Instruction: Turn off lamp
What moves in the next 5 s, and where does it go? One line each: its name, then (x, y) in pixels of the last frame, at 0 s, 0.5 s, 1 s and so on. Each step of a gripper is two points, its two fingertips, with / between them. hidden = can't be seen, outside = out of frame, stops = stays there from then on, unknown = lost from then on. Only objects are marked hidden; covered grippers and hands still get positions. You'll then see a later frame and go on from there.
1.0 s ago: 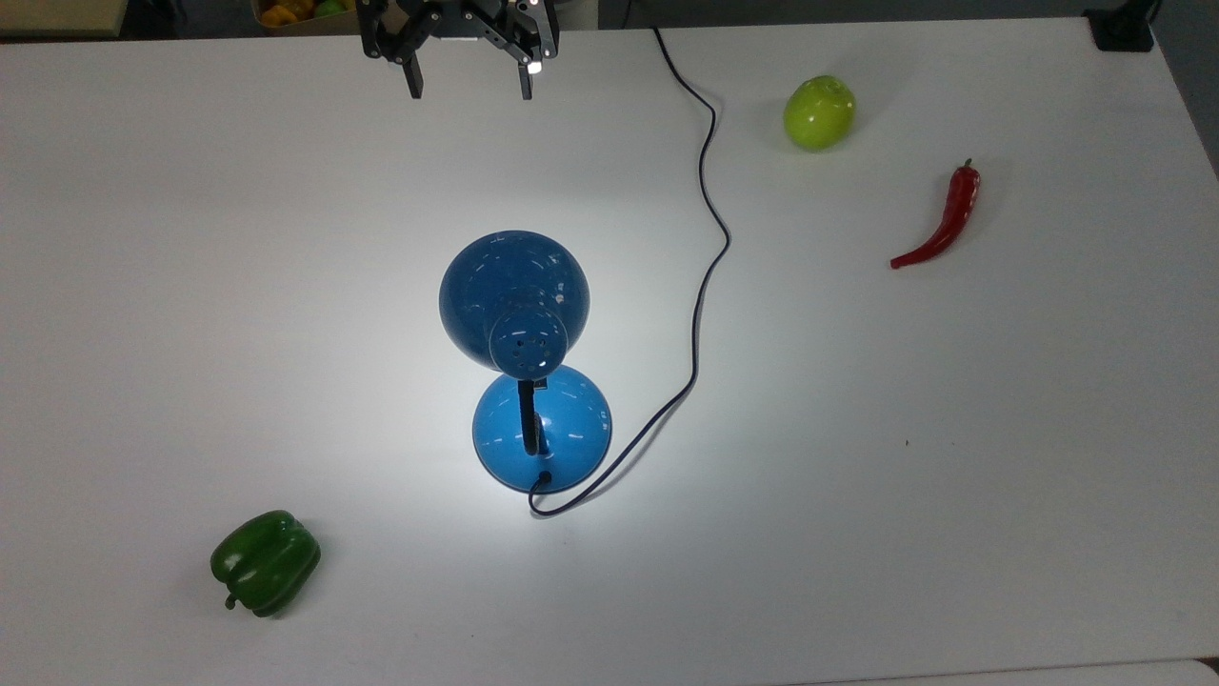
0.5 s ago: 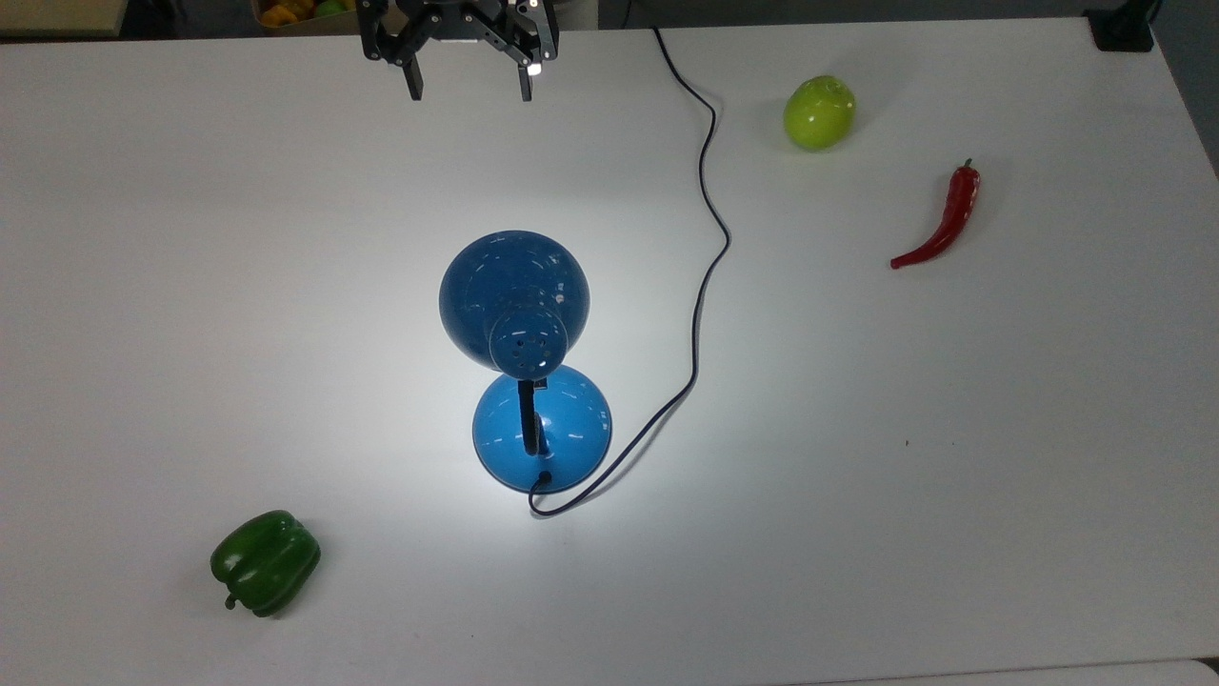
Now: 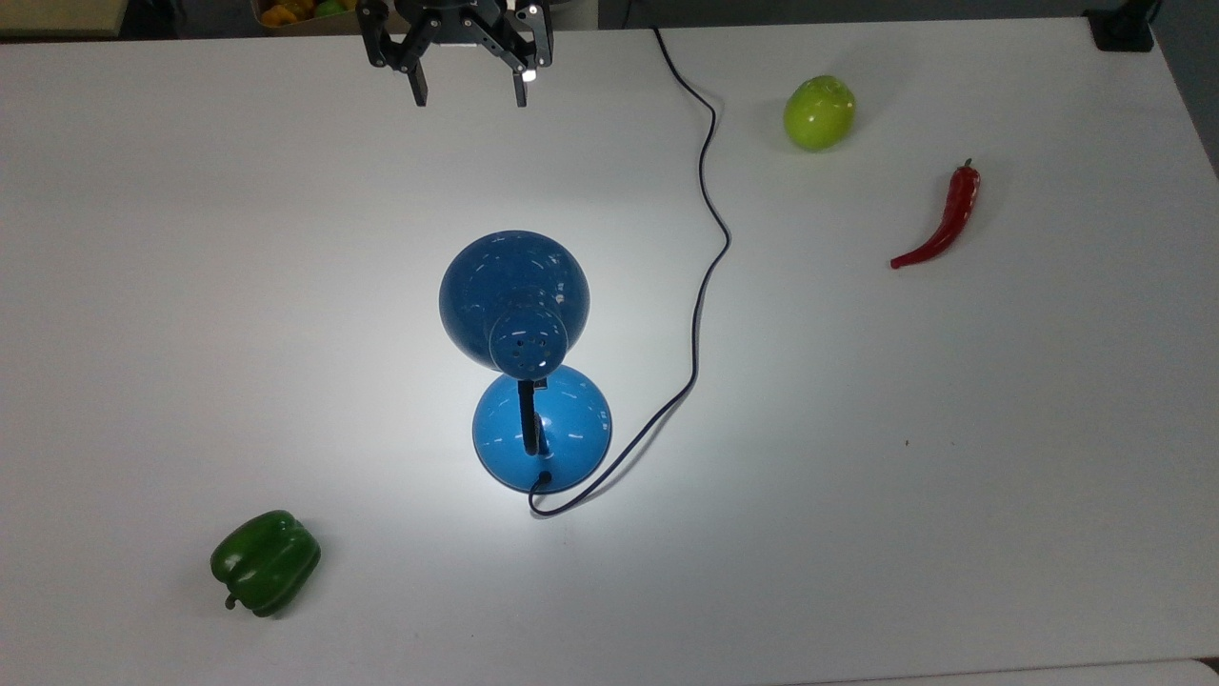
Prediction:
black two-finger gripper: (421, 105)/(522, 105) (467, 118)/(479, 118) (479, 147)/(489, 147) (507, 223)/(516, 223) (520, 291)/(529, 291) (530, 340)/(539, 340) (532, 362)/(542, 362) (533, 377)/(543, 377) (534, 384)/(544, 384) (538, 384)/(548, 384) (541, 375)/(551, 375)

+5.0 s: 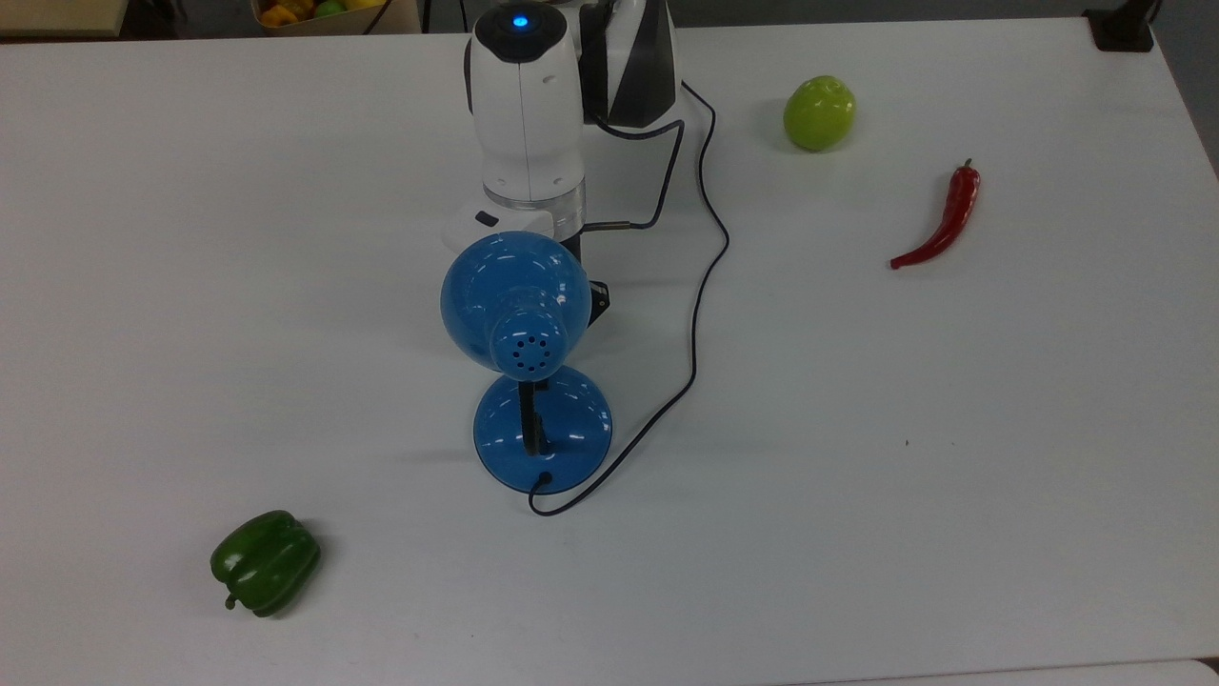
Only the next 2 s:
black two-finger gripper: (541, 375)/(551, 375) (537, 324)/(558, 322) (509, 216)/(573, 212) (446, 133)/(549, 129) (404, 72)/(512, 76)

